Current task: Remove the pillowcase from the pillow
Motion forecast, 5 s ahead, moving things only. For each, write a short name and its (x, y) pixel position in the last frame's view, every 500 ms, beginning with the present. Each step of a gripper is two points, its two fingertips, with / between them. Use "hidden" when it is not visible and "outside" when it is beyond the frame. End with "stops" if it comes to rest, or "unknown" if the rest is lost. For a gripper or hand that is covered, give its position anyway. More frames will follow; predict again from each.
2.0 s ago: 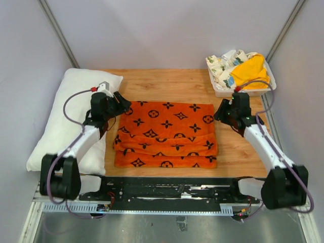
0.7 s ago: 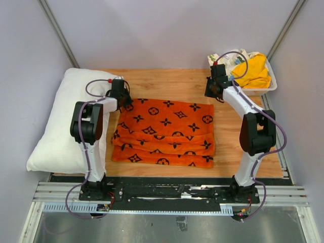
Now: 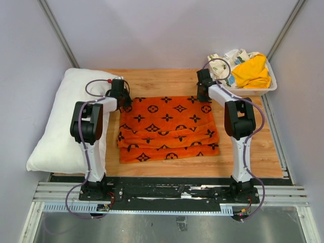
orange patterned pillowcase: (168, 129) (168, 114) (168, 114) (168, 116) (168, 118) (168, 121) (168, 123) (168, 123) (167, 123) (167, 128) (167, 128)
robot's left gripper: (130, 102)/(130, 102) (134, 88)/(134, 88) (126, 79)/(137, 77) (127, 113)/(139, 112) (125, 122)/(137, 120) (124, 140)/(135, 138) (124, 134)/(137, 131) (136, 124)/(148, 123) (144, 143)/(156, 144) (146, 160)/(157, 161) (142, 135)/(155, 134)
robot's right gripper: (202, 101)/(202, 101) (203, 88)/(203, 88) (197, 75)/(209, 74) (184, 108)/(198, 104) (192, 125)/(205, 121) (195, 142)/(210, 139) (194, 126)/(210, 123) (187, 126)/(198, 122) (189, 145)/(201, 141) (198, 146)/(213, 144) (215, 133)/(226, 137)

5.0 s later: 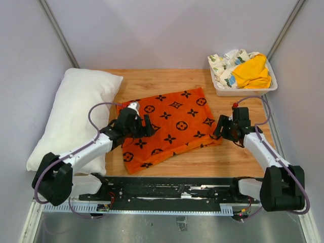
robot's left gripper: (141, 133)/(155, 131) (138, 126)/(151, 124) (137, 127)/(150, 125) (137, 124)/(150, 122) (137, 125)/(149, 123) (136, 125)/(149, 124) (136, 126)/(149, 124) (136, 126)/(149, 124) (161, 123)/(163, 123) (152, 158)/(154, 158) (136, 131)/(149, 126)
robot's right gripper: (214, 133)/(225, 137) (216, 137)/(219, 138) (224, 144)/(231, 147) (216, 144)/(226, 145) (212, 142)/(218, 145) (214, 141)/(215, 142) (219, 150)/(220, 150) (222, 155)/(234, 162) (192, 130)/(193, 130) (194, 149)/(194, 149) (198, 127)/(209, 130)

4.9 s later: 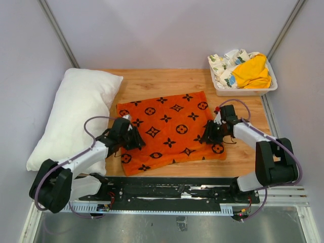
orange patterned pillowcase: (169, 133) (169, 133) (169, 133) (168, 132) (167, 130) (166, 128) (170, 107) (172, 112) (174, 118) (176, 121) (177, 125)
robot's left gripper: (139, 146)/(145, 144) (122, 101)/(134, 96) (109, 103)/(120, 98) (111, 106)/(120, 102) (114, 107)/(120, 105) (120, 95)/(120, 95) (121, 76)/(121, 76) (122, 94)/(122, 94) (123, 111)/(123, 111) (124, 113)/(124, 113) (122, 124)/(135, 120)
robot's right gripper: (200, 140)/(206, 142) (195, 89)/(206, 92) (196, 90)/(205, 90) (200, 94)/(209, 94) (197, 95)/(203, 95) (200, 93)/(200, 93) (210, 68)/(210, 68) (216, 89)/(217, 89) (221, 109)/(222, 109) (225, 116)/(225, 116) (221, 126)/(234, 133)

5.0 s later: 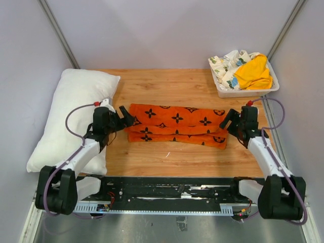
robot's left gripper: (121, 122)/(135, 118) (144, 105)/(144, 105) (142, 131)/(143, 130) (156, 115)/(157, 115) (151, 133)/(152, 133) (166, 112)/(168, 112) (152, 119)/(153, 119) (139, 117)/(140, 116) (125, 100)/(139, 96) (119, 116)/(131, 110) (125, 130)/(136, 124)
robot's right gripper: (221, 124)/(235, 132) (211, 106)/(215, 107) (223, 133)/(226, 135) (205, 117)/(207, 117) (206, 135)/(210, 136) (179, 109)/(182, 109) (191, 117)/(192, 118) (212, 115)/(214, 119) (219, 106)/(231, 114) (216, 113)/(228, 121) (211, 116)/(223, 122)

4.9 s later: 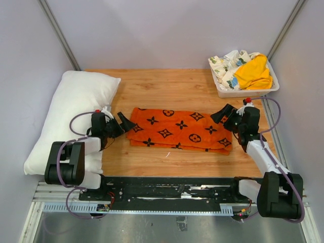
orange patterned pillowcase: (180, 131) (180, 131) (173, 128) (154, 121) (154, 121) (165, 119) (164, 122) stops
robot's left gripper: (125, 130)/(135, 125) (135, 130)/(143, 125) (141, 128)/(141, 128) (117, 105)/(118, 105) (131, 108)/(132, 108) (172, 115)/(173, 115) (168, 123)/(178, 134) (157, 101)/(171, 106) (147, 116)/(158, 117) (142, 116)/(152, 116) (140, 117)/(151, 117)
robot's right gripper: (212, 115)/(224, 122) (210, 116)/(222, 123) (210, 116)/(222, 123) (207, 114)/(219, 120) (204, 116)/(217, 121) (204, 118)/(217, 123) (204, 120)/(217, 124) (196, 118)/(210, 121) (174, 123)/(188, 123) (170, 125)/(179, 123) (168, 128)/(176, 127)

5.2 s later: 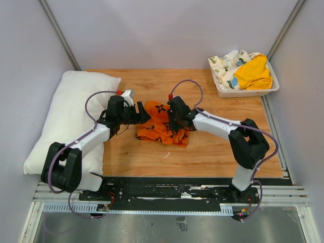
robot's left gripper: (140, 117)/(150, 117) (140, 117)/(150, 117) (140, 117)/(150, 117) (139, 117)/(150, 117) (139, 118)/(150, 117) (139, 118)/(150, 118) (139, 119)/(150, 118) (139, 119)/(150, 119) (151, 113)/(151, 113) (162, 107)/(162, 107) (156, 106)/(156, 106)
robot's right gripper: (170, 127)/(173, 127) (178, 124)/(179, 124) (177, 122)/(188, 120) (177, 119)/(188, 119) (175, 122)/(186, 123) (177, 121)/(178, 121) (181, 116)/(182, 116) (182, 121)/(189, 122) (176, 106)/(176, 106) (176, 109)/(176, 109) (183, 109)/(184, 110)

